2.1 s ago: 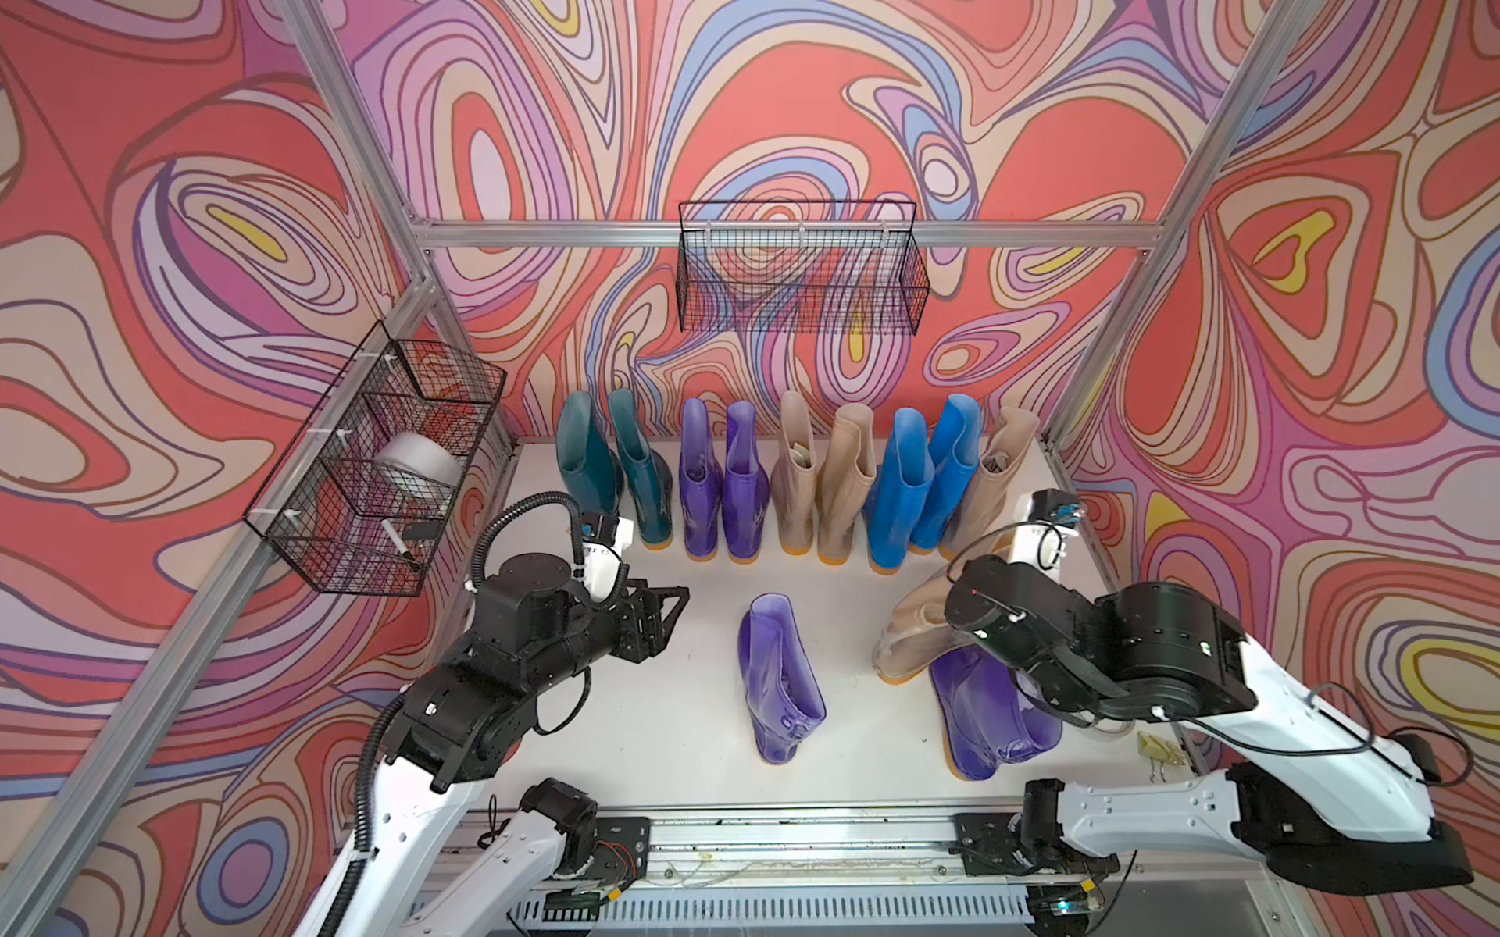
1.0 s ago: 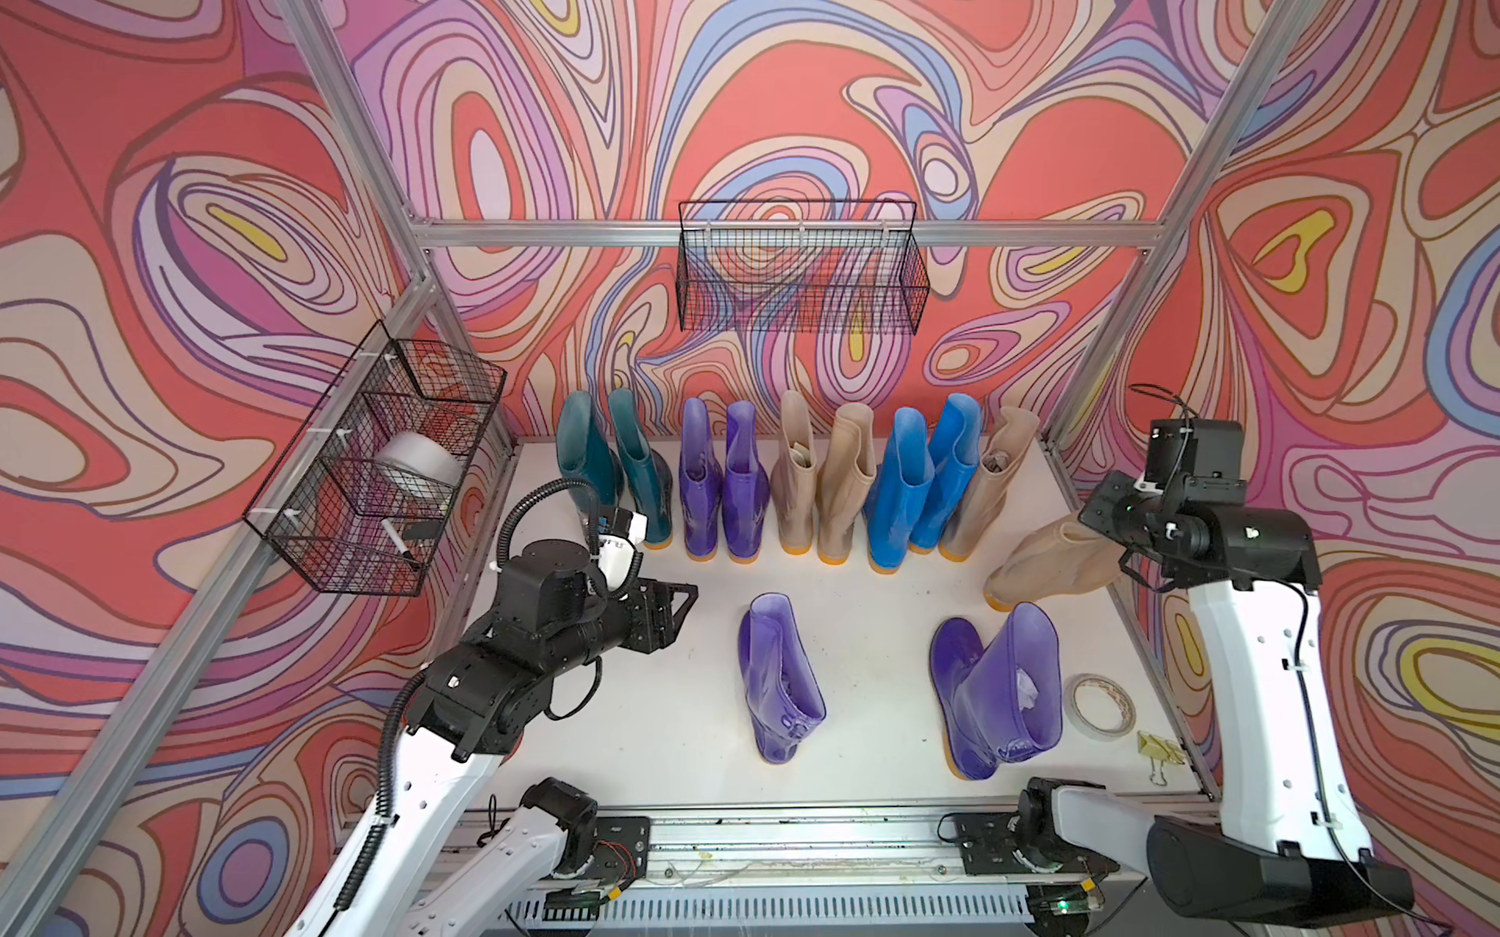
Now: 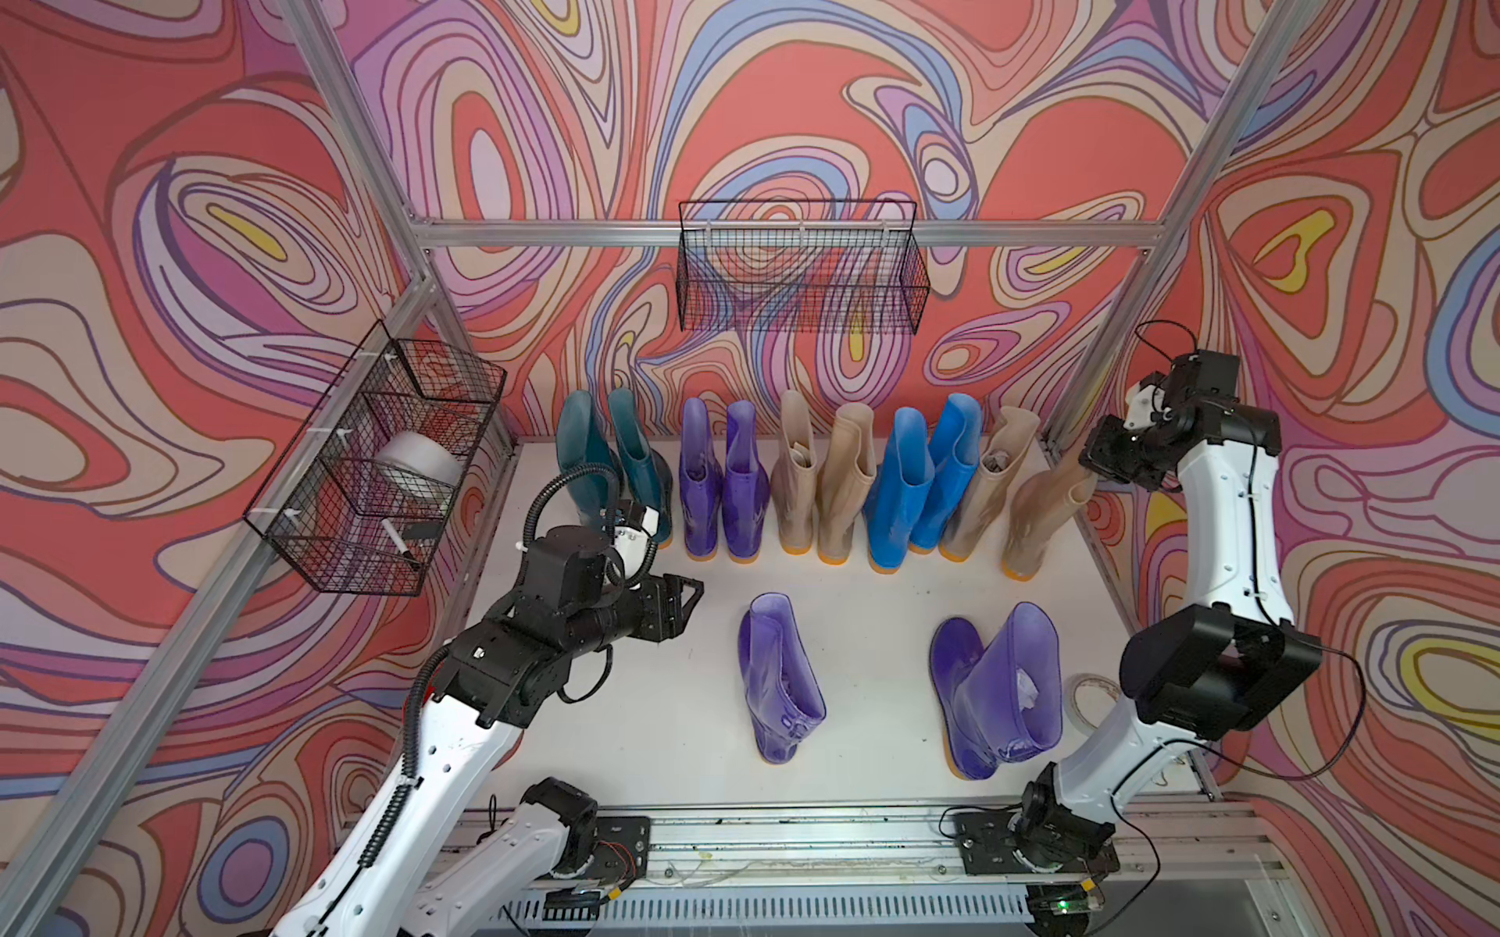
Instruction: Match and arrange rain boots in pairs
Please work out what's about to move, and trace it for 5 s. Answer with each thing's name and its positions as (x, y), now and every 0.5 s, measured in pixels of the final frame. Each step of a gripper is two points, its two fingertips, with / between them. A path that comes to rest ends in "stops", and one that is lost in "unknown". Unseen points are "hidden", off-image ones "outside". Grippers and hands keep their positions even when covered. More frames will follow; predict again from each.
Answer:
robot's right gripper: (1083, 460)/(1085, 461) (1066, 463)/(1068, 464) (1057, 468)/(1058, 468) (1045, 457)/(1060, 462) (1036, 450)/(1063, 460) (1030, 422)/(1065, 434) (1017, 435)/(1059, 451) (1012, 451)/(1042, 463) (1024, 451)/(1033, 453) (1015, 443)/(1023, 444) (1030, 444)/(1037, 444)

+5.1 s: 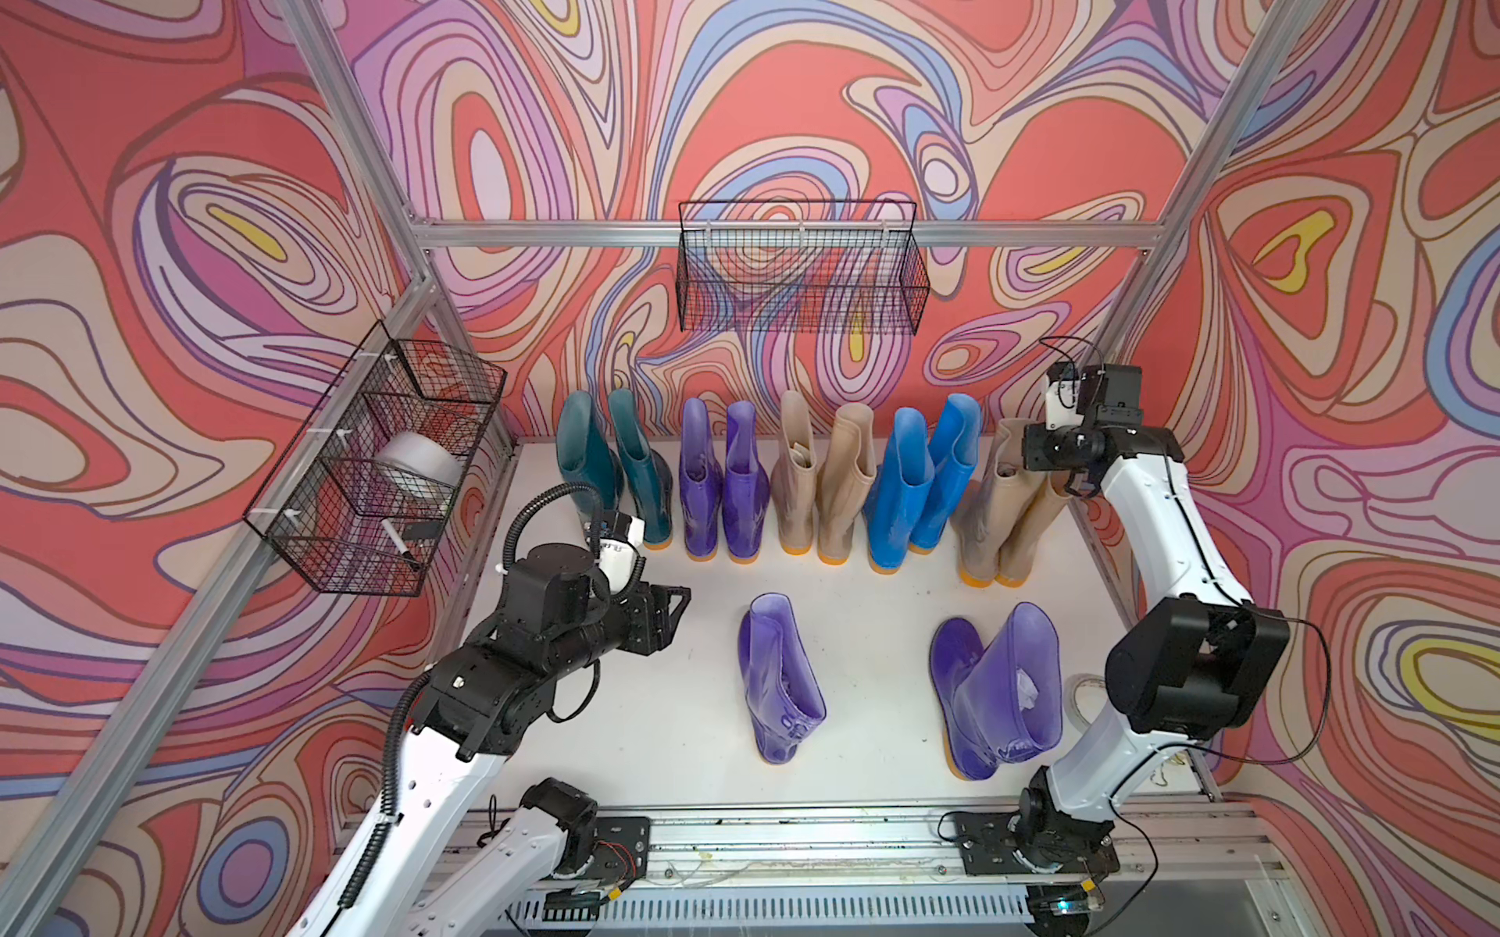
light purple rain boot: (778, 677) (778, 677) (778, 677) (778, 677) (778, 677) (778, 677) (778, 677) (778, 672) (780, 653) (783, 623) (773, 629)
robot's left gripper: (650, 587)/(689, 594) (654, 588)/(692, 594) (653, 587)/(691, 593) (649, 585)/(689, 591) (634, 582)/(675, 587) (619, 595)/(661, 600) (602, 615)/(645, 619) stops
robot's right gripper: (1030, 445)/(1037, 444) (1032, 445)/(1054, 444) (1030, 437)/(1066, 439) (1038, 414)/(1078, 418) (896, 477)/(936, 475) (766, 625)/(812, 607) (759, 655)/(797, 641) (777, 641)/(779, 640) (785, 607)/(787, 606) (784, 587)/(786, 587) (766, 590)/(778, 588)

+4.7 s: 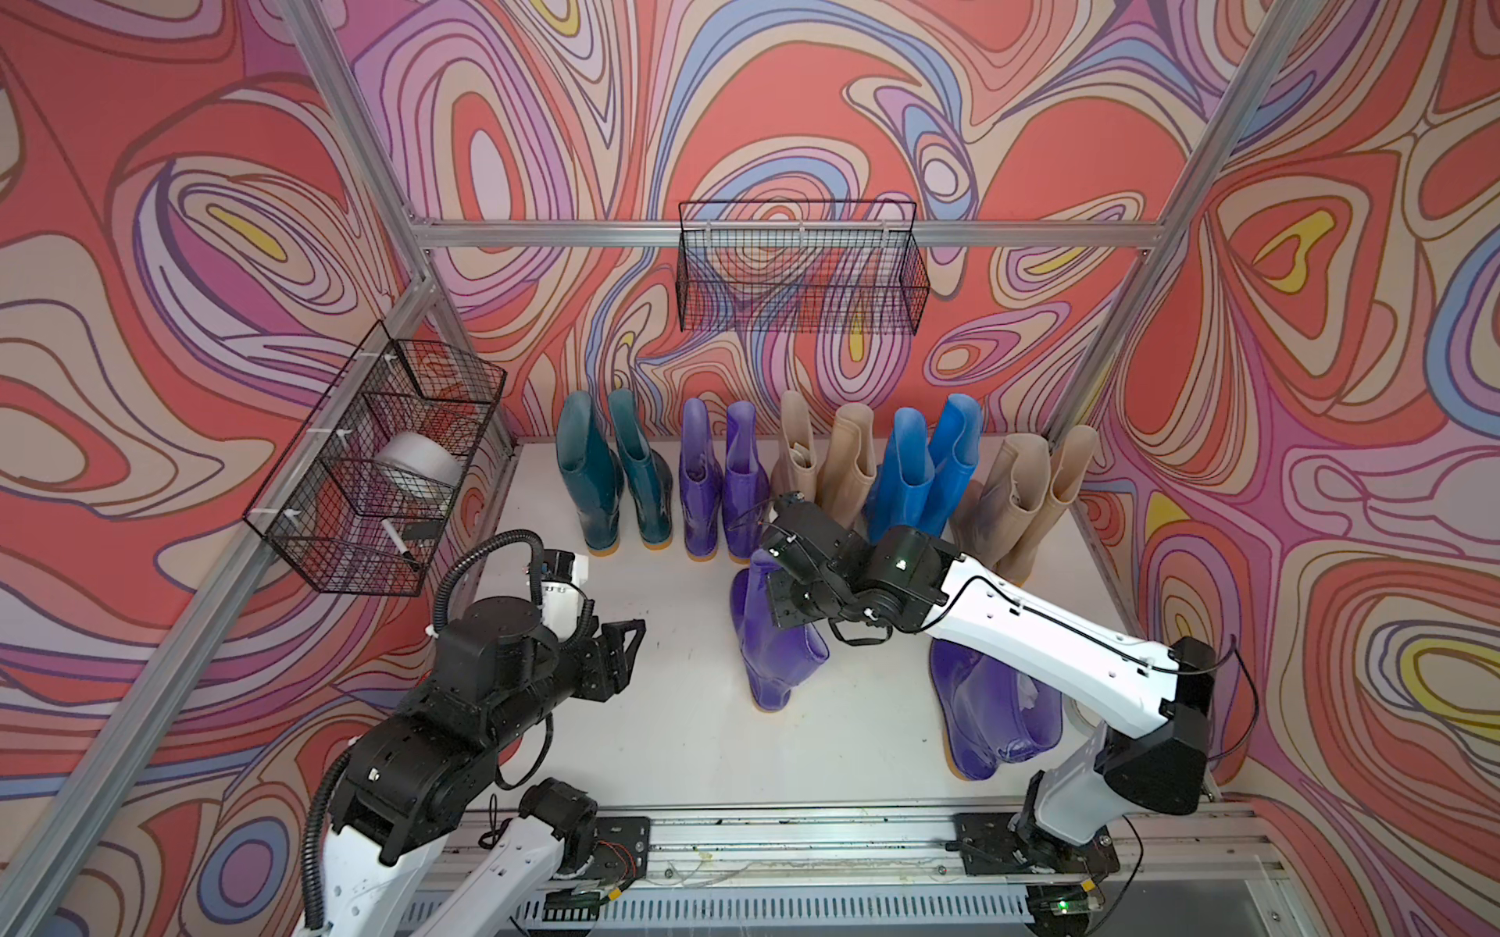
purple rain boot: (994, 696) (994, 696) (994, 696) (994, 696) (994, 696) (994, 696) (993, 696) (976, 692) (900, 649) (851, 625) (832, 614)
robot's left gripper: (600, 621)/(644, 625) (601, 621)/(644, 625) (607, 618)/(650, 622) (616, 605)/(659, 610) (637, 599)/(678, 604) (656, 597)/(694, 603) (657, 594)/(695, 600) (659, 587)/(697, 593) (649, 582)/(688, 587) stops
robot's right gripper: (780, 592)/(782, 591) (761, 588)/(780, 584) (789, 569)/(814, 564) (964, 614)/(1003, 620) (991, 628)/(1038, 645) (1015, 621)/(1071, 646) (999, 652)/(1045, 667) (1013, 670)/(1016, 671) (927, 616)/(929, 616) (862, 591)/(864, 591) (837, 581)/(838, 581)

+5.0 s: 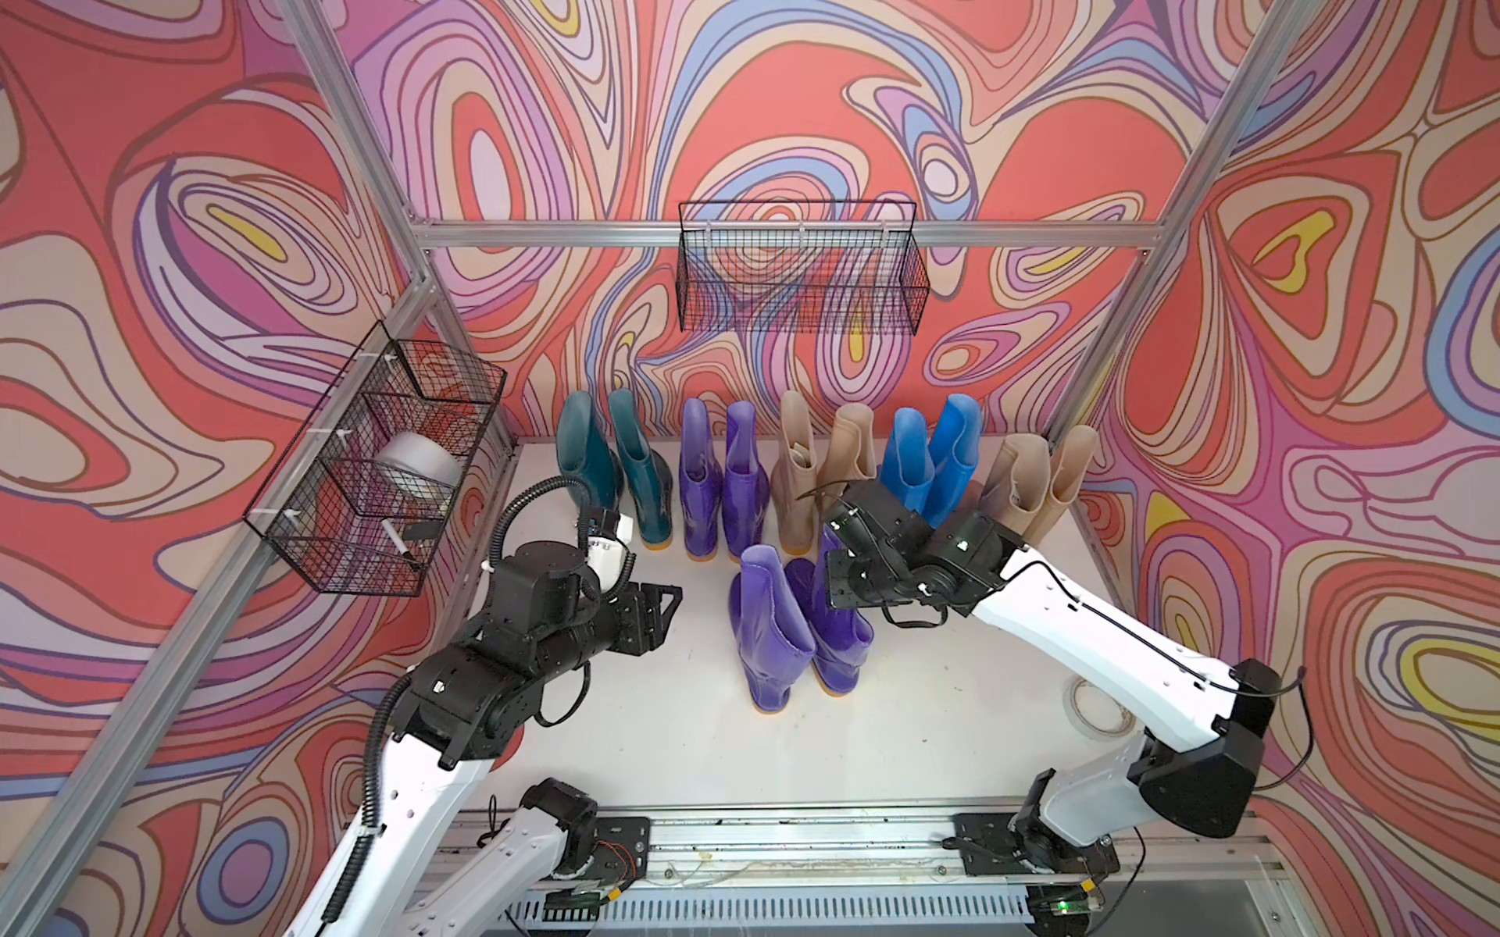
robot's left gripper: (640, 588)/(680, 593) (641, 588)/(681, 593) (640, 588)/(680, 594) (639, 584)/(682, 589) (599, 540)/(659, 546) (566, 468)/(648, 476) (551, 575)/(625, 572) (551, 595)/(617, 588) (562, 594)/(621, 586) (580, 580)/(637, 580) (583, 562)/(639, 563)
robot's right gripper: (836, 581)/(838, 581) (816, 573)/(819, 573) (802, 571)/(811, 572) (790, 543)/(822, 545) (834, 486)/(887, 489) (923, 444)/(989, 447) (939, 573)/(1001, 577) (948, 575)/(1010, 578) (953, 570)/(1012, 575) (953, 548)/(1008, 552) (938, 545)/(991, 543)

